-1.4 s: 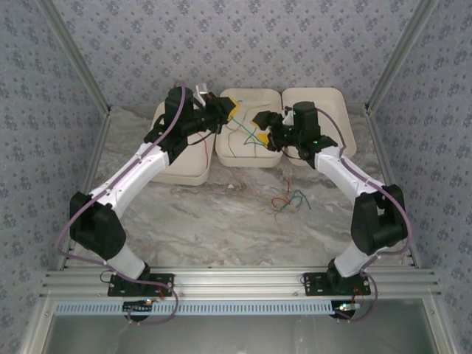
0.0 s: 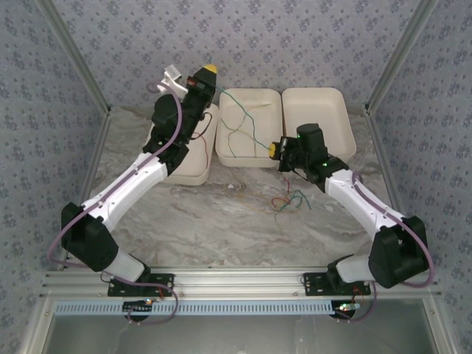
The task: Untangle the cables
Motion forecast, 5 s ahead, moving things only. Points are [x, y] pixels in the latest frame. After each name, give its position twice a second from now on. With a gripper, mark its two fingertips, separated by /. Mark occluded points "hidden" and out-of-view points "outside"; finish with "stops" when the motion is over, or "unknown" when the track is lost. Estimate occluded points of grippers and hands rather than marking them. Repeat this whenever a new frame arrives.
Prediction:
green cable: [242, 109] [250, 114] [259, 119] [271, 125] [289, 134] [306, 142] [309, 131] [301, 128] [297, 126] stops
robot's left gripper: [212, 67]/[212, 66] [216, 64]/[216, 63] [241, 68]/[241, 68] [265, 88]/[265, 88] [268, 91]/[269, 91] [230, 109]/[245, 91] [219, 162]/[237, 149] [209, 179]/[226, 169] [211, 198]/[226, 190] [224, 202]/[226, 201] [218, 197]/[218, 197]
robot's right gripper: [270, 148]/[270, 149] [288, 143]/[287, 149] [290, 128]/[303, 132] [253, 118]/[267, 114] [257, 120]/[257, 120] [301, 104]/[301, 104] [315, 103]/[316, 103] [310, 109]/[317, 117] [302, 145]/[309, 150] [290, 199]/[299, 204] [295, 186]/[303, 190]

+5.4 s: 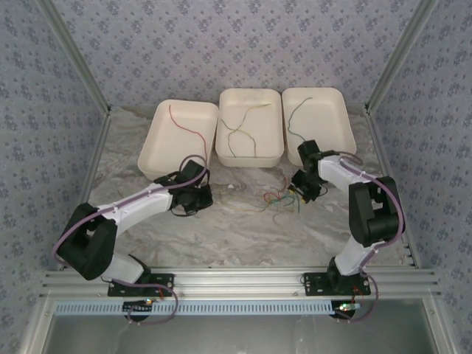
red cable: [276, 194] [276, 194] [274, 194] [272, 193] [273, 188] [277, 176] [280, 164] [277, 154] [262, 147] [257, 145] [258, 144]
green cable: [285, 201] [285, 201] [284, 201] [283, 202] [279, 200] [270, 193] [261, 186] [256, 182] stops
yellow cable: [244, 205] [244, 205] [244, 205] [244, 205] [242, 203] [238, 198] [234, 193] stops
yellow cable: [272, 207] [272, 207] [270, 208] [269, 208] [266, 204] [261, 195] [257, 185] [252, 177] [249, 173] [248, 171] [244, 172]
robot's left gripper: [208, 203]/[208, 203] [207, 205]/[208, 205] [207, 205]/[207, 205] [207, 205]/[207, 205] [206, 205]/[207, 205] [186, 209]/[186, 209] [187, 194]/[204, 187] [213, 173]/[226, 166] [231, 158]/[241, 153] [236, 161]/[245, 158] [240, 157]/[240, 156]
robot's right gripper: [294, 193]/[301, 198] [295, 187]/[298, 194] [280, 176]/[287, 181] [276, 186]/[285, 191] [280, 190]/[281, 190] [313, 143]/[314, 144] [300, 148]/[301, 148] [273, 143]/[274, 143] [255, 138]/[255, 138] stops

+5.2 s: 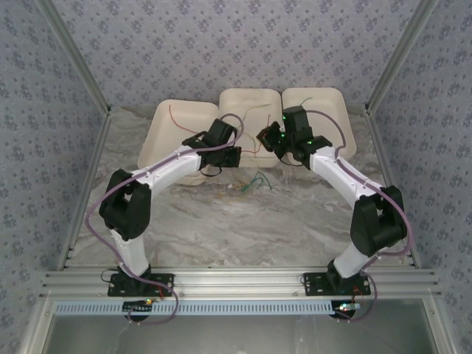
red cable: [259, 143] [265, 140] [272, 135] [277, 131] [283, 124] [289, 116] [291, 116] [292, 119] [328, 89] [333, 86] [307, 103]
yellow cable: [232, 190] [229, 191] [230, 196] [229, 195] [225, 197] [221, 199] [226, 198] [226, 198] [224, 199] [218, 197] [217, 197]
yellow cable: [242, 173] [240, 176] [249, 175] [254, 174] [258, 168] [265, 159] [267, 159] [267, 161] [267, 167] [244, 199] [243, 198]
robot's left gripper: [236, 159]/[236, 159] [232, 167]/[232, 167] [252, 178]/[252, 178] [259, 178]/[260, 179] [242, 184]/[255, 196] [228, 173]/[244, 179] [250, 147]/[268, 153] [269, 157]/[270, 157] [260, 180]/[261, 180] [241, 181]/[252, 187] [235, 137]/[257, 138]
robot's right gripper: [258, 138]/[258, 138] [264, 133]/[265, 134] [269, 127]/[270, 128] [278, 126]/[278, 127] [284, 112]/[284, 113] [296, 99]/[297, 99] [291, 106]/[291, 107] [297, 108]/[297, 109] [340, 81]/[340, 81] [339, 80]/[339, 80] [295, 100]/[295, 100]

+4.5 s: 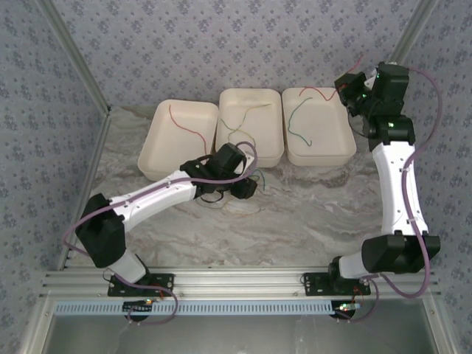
red cable: [333, 86] [307, 103] [280, 120] [270, 118] [225, 116] [202, 132] [194, 159] [192, 164] stops
robot's left gripper: [241, 181]/[252, 187] [235, 137]/[257, 137] [250, 140]/[261, 140] [262, 161]/[262, 161] [218, 164]/[234, 161] [156, 185]/[176, 175] [162, 190]/[181, 181] [198, 189]/[209, 186] [214, 195]/[221, 193] [220, 195]/[228, 193] [223, 193]/[238, 191]
robot's right gripper: [338, 80]/[338, 81] [294, 100]/[294, 100] [276, 114]/[277, 114] [276, 101]/[276, 101] [230, 100]/[230, 100] [190, 120]/[192, 121] [196, 127]/[208, 132] [253, 143]/[264, 149] [252, 182]/[258, 187] [252, 180]/[257, 186] [253, 180]/[254, 180]

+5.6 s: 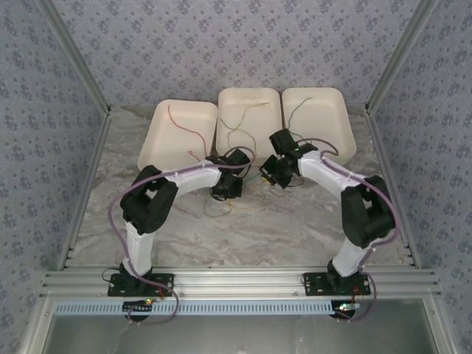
green cable: [262, 175] [311, 151] [345, 114] [311, 111] [269, 134] [251, 151] [242, 152] [234, 152] [222, 149] [209, 145] [221, 140]
yellow cable: [218, 204] [205, 213] [193, 219] [190, 219] stops
robot's left gripper: [230, 195]/[230, 195] [212, 202]/[213, 202] [199, 208]/[200, 208] [201, 183]/[218, 180] [220, 145]/[233, 140] [238, 141]/[247, 137] [243, 147]/[247, 146] [237, 141]/[237, 140] [197, 108]/[197, 107] [200, 102]/[200, 101] [208, 92]/[208, 92]
robot's right gripper: [266, 179]/[266, 179] [317, 159]/[318, 159] [360, 117]/[360, 117] [308, 113]/[308, 113] [268, 145]/[268, 145] [258, 158]/[258, 158] [253, 160]/[253, 160] [251, 166]/[251, 166] [252, 180]/[253, 180] [226, 197]/[226, 196] [227, 186]/[227, 186]

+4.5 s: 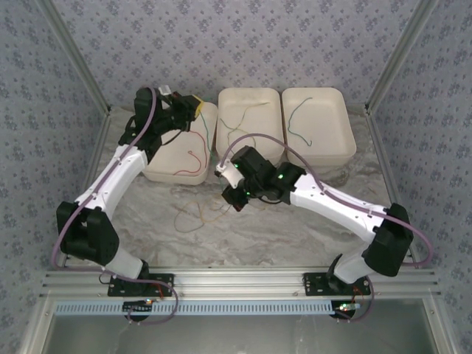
green cable: [209, 145] [221, 140] [233, 137] [247, 140] [262, 142] [276, 144] [281, 141] [286, 148] [293, 159] [289, 156] [277, 134]
robot's left gripper: [200, 101]/[200, 101] [208, 92]/[208, 92] [226, 92]/[227, 92] [252, 105]/[252, 105] [259, 114]/[263, 110] [268, 134]/[278, 132] [273, 136]/[274, 136] [285, 149]/[285, 149] [291, 144]/[292, 144] [286, 153]/[286, 153] [278, 125]/[278, 124]
robot's right gripper: [226, 197]/[226, 196] [227, 186]/[227, 185] [242, 149]/[253, 149] [257, 95]/[261, 108] [263, 96]/[263, 97] [270, 96]/[271, 97] [281, 92]/[281, 93] [284, 95]/[284, 95] [282, 91]/[282, 91] [318, 82]/[330, 89] [264, 163]/[277, 157]

